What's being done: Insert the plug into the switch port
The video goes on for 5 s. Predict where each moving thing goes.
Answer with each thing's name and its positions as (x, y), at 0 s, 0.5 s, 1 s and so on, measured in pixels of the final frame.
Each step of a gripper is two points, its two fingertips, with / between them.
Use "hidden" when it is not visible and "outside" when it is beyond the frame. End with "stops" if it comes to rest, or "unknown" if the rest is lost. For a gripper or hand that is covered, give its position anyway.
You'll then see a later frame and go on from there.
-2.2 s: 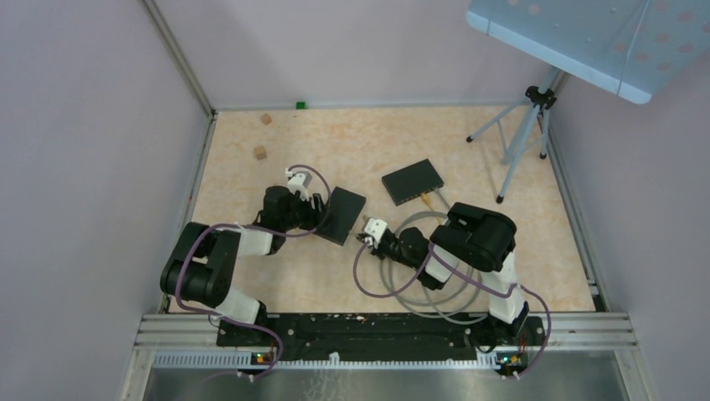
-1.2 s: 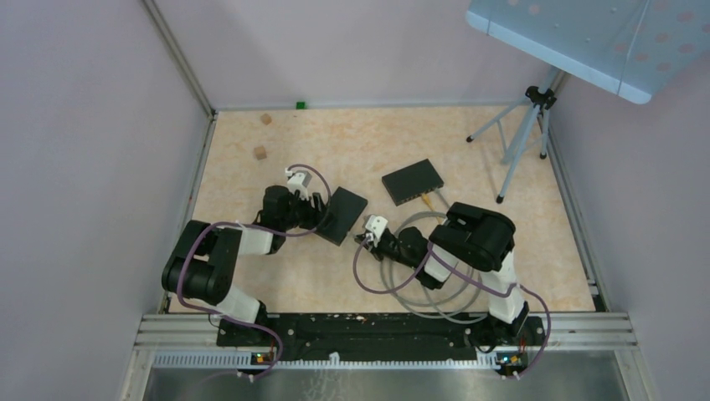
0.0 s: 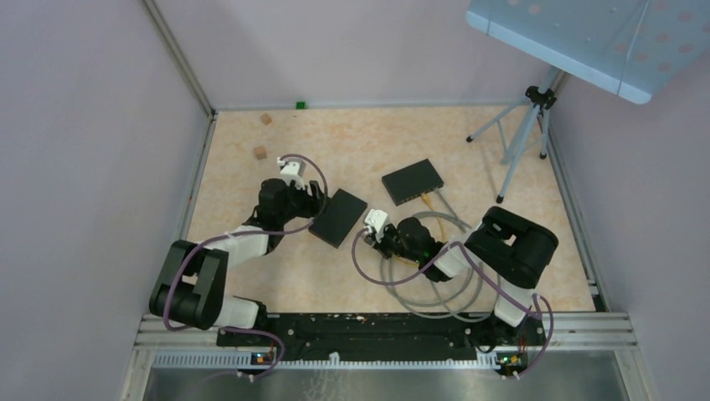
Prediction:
robot's left gripper: (313, 197)/(331, 199) (321, 205)/(337, 207) (321, 211)/(337, 212) (320, 212)/(336, 213) (320, 212)/(336, 213) (321, 212)/(336, 213) (322, 212)/(337, 213) stops

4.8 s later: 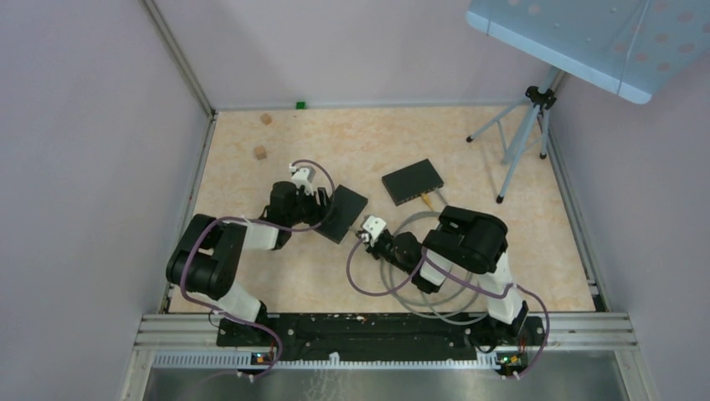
robot's left gripper: (324, 209)/(340, 210) (324, 207)/(339, 208) (325, 207)/(340, 209) (327, 206)/(342, 210) (327, 203)/(342, 207) (327, 205)/(341, 209) (324, 205)/(339, 208) (323, 213)/(343, 217) (299, 190)/(323, 190) stops
robot's right gripper: (356, 233)/(357, 232) (355, 230)/(356, 229) (355, 229)/(356, 228) (356, 229)/(356, 228) (354, 225)/(355, 224) (354, 224)/(354, 223) (351, 223)/(352, 222) (355, 237)/(356, 235) (351, 225)/(360, 213) (368, 221)/(376, 214) (366, 230)/(372, 224)

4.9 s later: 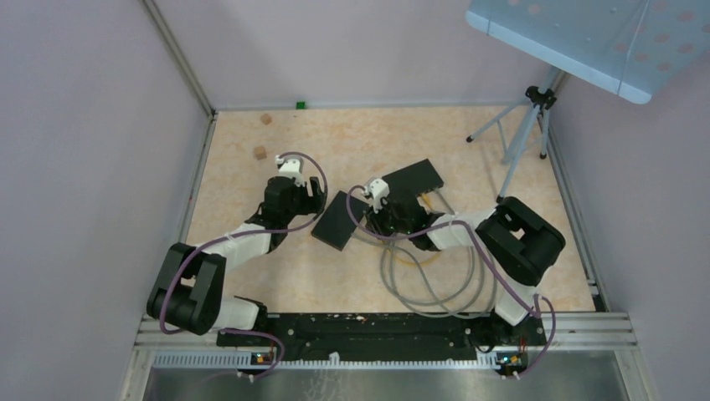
robot's left gripper: (301, 195)/(323, 195) (301, 195)/(324, 195) (309, 199)/(330, 201) (313, 199)/(332, 201) (319, 194)/(338, 208) (340, 227)/(348, 259) (361, 238)/(361, 260) (368, 250)/(366, 261) (368, 256)/(368, 256) (366, 254)/(366, 254) (358, 244)/(358, 244)
robot's right gripper: (366, 227)/(372, 220) (372, 226)/(373, 225) (385, 232)/(385, 231) (379, 237)/(380, 235) (379, 231)/(379, 229) (369, 236)/(369, 234) (371, 255)/(370, 253) (370, 257)/(370, 255) (370, 256)/(370, 252) (373, 251)/(373, 236) (371, 251)/(370, 237)

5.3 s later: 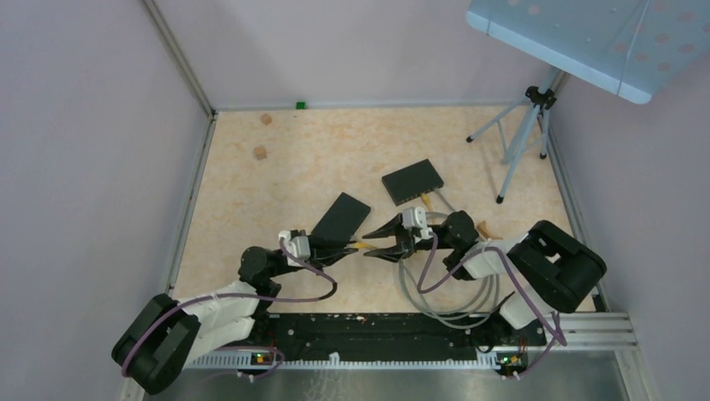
robot's left gripper: (357, 245)/(357, 245) (357, 248)/(357, 248) (357, 248)/(357, 248) (358, 248)/(358, 248) (357, 239)/(360, 262) (346, 226)/(357, 260) (318, 202)/(339, 208) (326, 201)/(346, 203) (332, 206)/(347, 209) stops
robot's right gripper: (363, 252)/(362, 238) (361, 251)/(360, 240) (361, 254)/(360, 241) (361, 254)/(360, 242) (360, 248)/(360, 246) (360, 238)/(360, 236) (374, 219)/(374, 218) (375, 230)/(376, 229) stops

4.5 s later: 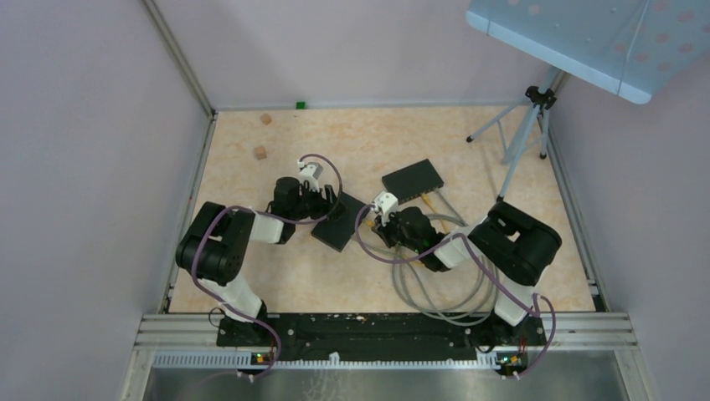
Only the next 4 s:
robot's left gripper: (334, 205)/(348, 208) (334, 204)/(348, 207) (334, 202)/(348, 206) (338, 201)/(351, 205) (340, 202)/(351, 206) (339, 197)/(352, 202) (336, 190)/(356, 195) (314, 172)/(338, 171) (285, 190)/(313, 191)
robot's right gripper: (373, 227)/(374, 226) (371, 227)/(372, 226) (371, 225)/(372, 224) (370, 226)/(371, 225) (370, 225)/(371, 224) (367, 220)/(368, 219) (367, 231)/(371, 226) (359, 225)/(381, 211) (384, 217)/(412, 211)

